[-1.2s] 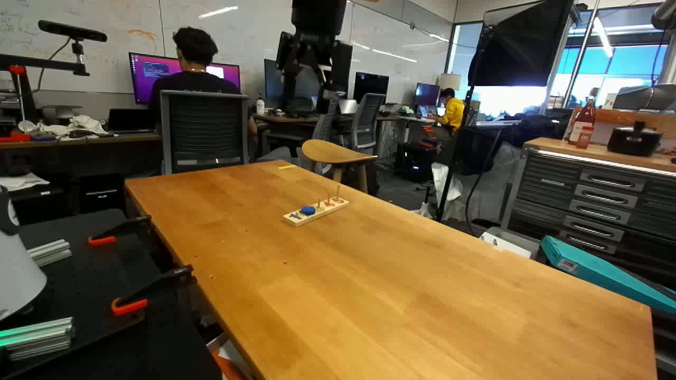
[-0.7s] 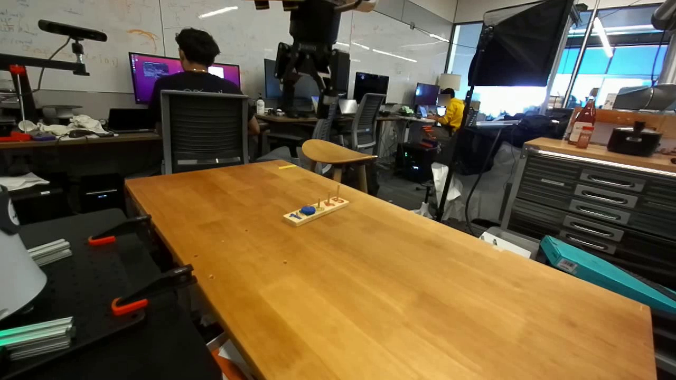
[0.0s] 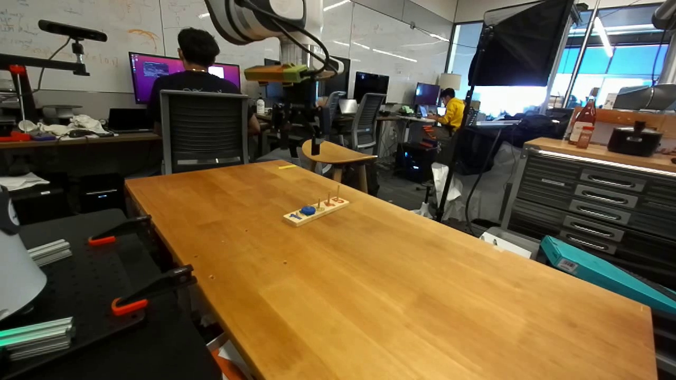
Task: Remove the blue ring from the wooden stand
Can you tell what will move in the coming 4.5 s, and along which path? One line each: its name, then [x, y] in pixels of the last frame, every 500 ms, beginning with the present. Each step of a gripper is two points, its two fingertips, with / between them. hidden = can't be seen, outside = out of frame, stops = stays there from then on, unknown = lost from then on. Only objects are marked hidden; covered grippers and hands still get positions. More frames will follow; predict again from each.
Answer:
blue ring: [307, 210] [307, 210] [307, 210] [308, 210] [309, 210] [313, 203] [330, 185] [350, 187] [345, 223] [337, 235]
gripper: [315, 154]/[286, 150] [323, 188]/[297, 184] [321, 205]/[297, 198] [319, 210]/[297, 202] [317, 213]/[305, 208] [319, 210]/[309, 206] [334, 178]/[324, 175] [368, 188]/[356, 186] [354, 227]/[343, 224] [346, 227]/[327, 221]

